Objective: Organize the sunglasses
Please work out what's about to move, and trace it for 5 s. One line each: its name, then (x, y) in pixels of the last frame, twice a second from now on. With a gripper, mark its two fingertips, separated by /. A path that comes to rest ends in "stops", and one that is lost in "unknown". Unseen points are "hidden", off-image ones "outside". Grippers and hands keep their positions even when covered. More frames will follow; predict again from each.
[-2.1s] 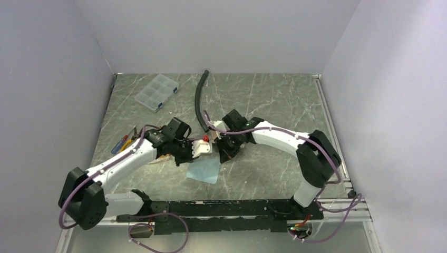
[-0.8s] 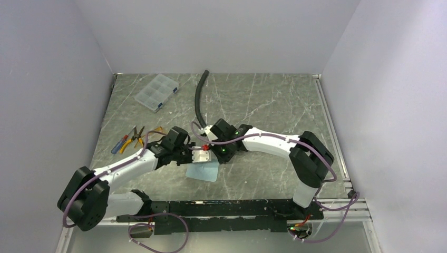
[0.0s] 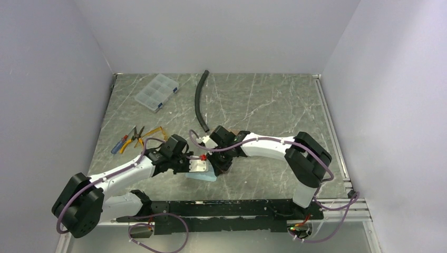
light blue cleaning cloth: (202, 173) (202, 174) (202, 174) (202, 173) (202, 173) (202, 173) (203, 173) (207, 165) (219, 145) (228, 136) (228, 138)
robot's left gripper: (189, 166)/(189, 166) (188, 171)/(188, 171) (187, 169)/(187, 174) (182, 170)/(181, 179) (188, 162)/(189, 170) (189, 163)/(189, 170) (191, 170)/(191, 170) (193, 166)/(193, 166) (207, 139)/(207, 139) (217, 131)/(217, 131) (217, 132)/(217, 132)
robot's right gripper: (216, 174)/(217, 174) (216, 177)/(216, 177) (214, 180)/(217, 177) (216, 173)/(218, 169) (213, 167)/(216, 163) (213, 168)/(215, 165) (215, 169)/(215, 168) (218, 164)/(218, 164) (234, 140)/(235, 140) (243, 134)/(243, 133) (243, 134)/(243, 134)

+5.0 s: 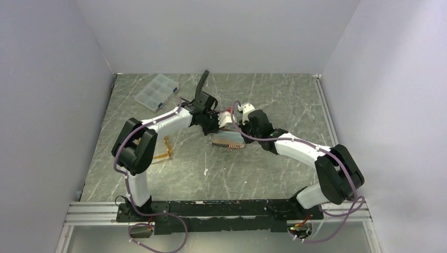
light blue cleaning cloth: (228, 138) (228, 140) (228, 142) (227, 145) (226, 148) (226, 150) (226, 146) stops
striped glasses case with tan lining: (228, 138) (228, 140) (228, 142) (227, 145) (226, 147) (226, 149) (227, 144) (229, 141) stops
robot's left gripper: (217, 132)/(217, 132) (216, 139)/(216, 139) (215, 143)/(215, 143) (213, 149)/(213, 149) (212, 149)/(212, 154) (211, 151)/(211, 157) (212, 152)/(211, 157) (215, 147)/(214, 152) (219, 134)/(220, 138) (213, 131)/(215, 136) (211, 134)/(212, 139)
robot's right gripper: (243, 134)/(243, 134) (242, 139)/(242, 139) (241, 146)/(241, 146) (239, 151)/(239, 151) (240, 153)/(241, 152) (238, 155)/(241, 154) (235, 155)/(241, 152) (235, 156)/(240, 153) (238, 148)/(247, 143) (242, 140)/(253, 136) (245, 144)/(248, 143)

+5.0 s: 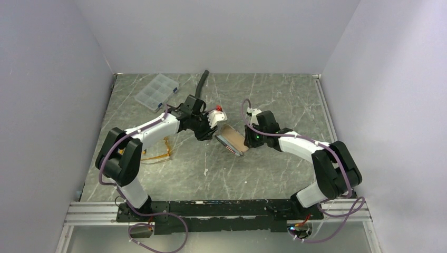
light blue cleaning cloth: (227, 144) (226, 143) (221, 146) (216, 149) (215, 151) (216, 153) (215, 150) stops
striped glasses case with tan lining: (231, 140) (230, 140) (224, 143) (218, 146) (216, 149) (216, 150) (216, 148) stops
robot's left gripper: (211, 134)/(212, 139) (210, 132)/(211, 137) (202, 143)/(201, 152) (206, 139)/(207, 142) (209, 141)/(209, 143) (206, 149)/(206, 151) (204, 141)/(205, 148) (195, 132)/(199, 142) (151, 125)/(165, 129) (159, 141)/(171, 145) (162, 150)/(169, 153)
robot's right gripper: (245, 144)/(248, 142) (244, 142)/(245, 142) (238, 142)/(239, 141) (229, 140)/(230, 139) (230, 141)/(231, 140) (230, 142)/(231, 141) (229, 139)/(230, 138) (230, 140)/(231, 139) stops

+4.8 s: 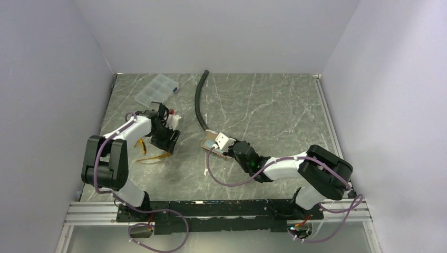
orange sunglasses: (158, 145) (161, 142) (166, 140) (176, 143) (181, 142) (188, 145) (197, 154) (200, 158) (204, 159) (205, 134) (207, 127)
robot's left gripper: (162, 148)/(172, 153) (162, 148)/(164, 149) (164, 149)/(164, 149) (167, 155)/(167, 155) (171, 154)/(171, 154) (175, 155)/(175, 155) (181, 160)/(181, 160) (184, 163)/(184, 163) (187, 164)/(187, 164) (192, 147)/(192, 147) (195, 136)/(195, 136)
robot's right gripper: (233, 140)/(234, 138) (233, 139)/(234, 138) (233, 139)/(234, 138) (232, 139)/(233, 138) (231, 140)/(234, 136) (227, 129)/(235, 123) (216, 130)/(216, 129) (197, 149)/(197, 149) (205, 144)/(205, 142) (229, 131)/(242, 118) (222, 127)/(226, 118)

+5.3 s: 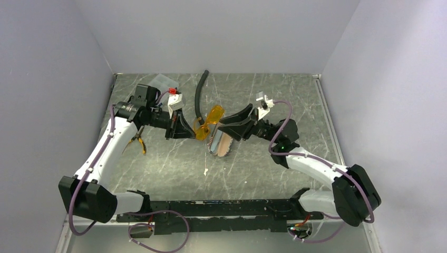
orange sunglasses: (209, 123) (210, 124) (210, 124) (211, 125) (213, 127) (212, 131) (203, 139) (210, 129) (221, 114) stops
robot's left gripper: (196, 136)/(196, 136) (196, 138)/(196, 138) (197, 136)/(197, 136) (198, 138)/(198, 138) (199, 136)/(199, 142) (189, 125)/(191, 132) (202, 128)/(204, 133) (196, 115)/(201, 126) (198, 111)/(205, 131) (208, 107)/(214, 127) (214, 113)/(218, 131)
robot's right gripper: (219, 126)/(220, 120) (217, 124)/(218, 119) (219, 128)/(222, 120) (217, 125)/(218, 121) (217, 124)/(217, 124) (219, 130)/(219, 129) (205, 140)/(205, 139) (212, 126)/(212, 125) (227, 111)/(227, 111) stops

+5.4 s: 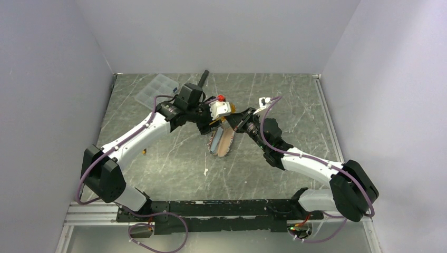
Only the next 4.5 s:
orange sunglasses: (223, 115) (223, 115) (222, 115) (220, 119) (214, 111) (207, 100) (208, 106) (201, 119) (188, 130) (182, 131)
robot's left gripper: (215, 116)/(218, 129) (215, 117)/(217, 127) (215, 118)/(217, 127) (209, 121)/(212, 130) (194, 109)/(200, 116) (199, 105)/(205, 112) (203, 111)/(208, 117) (195, 122)/(200, 127) (180, 134)/(185, 140) (175, 134)/(180, 141)
robot's right gripper: (225, 114)/(226, 114) (225, 113)/(226, 113) (224, 114)/(226, 114) (231, 112)/(242, 112) (239, 123)/(239, 123) (212, 109)/(212, 109) (207, 102)/(207, 102) (201, 111)/(201, 111) (195, 123)/(196, 123) (212, 119)/(227, 118)

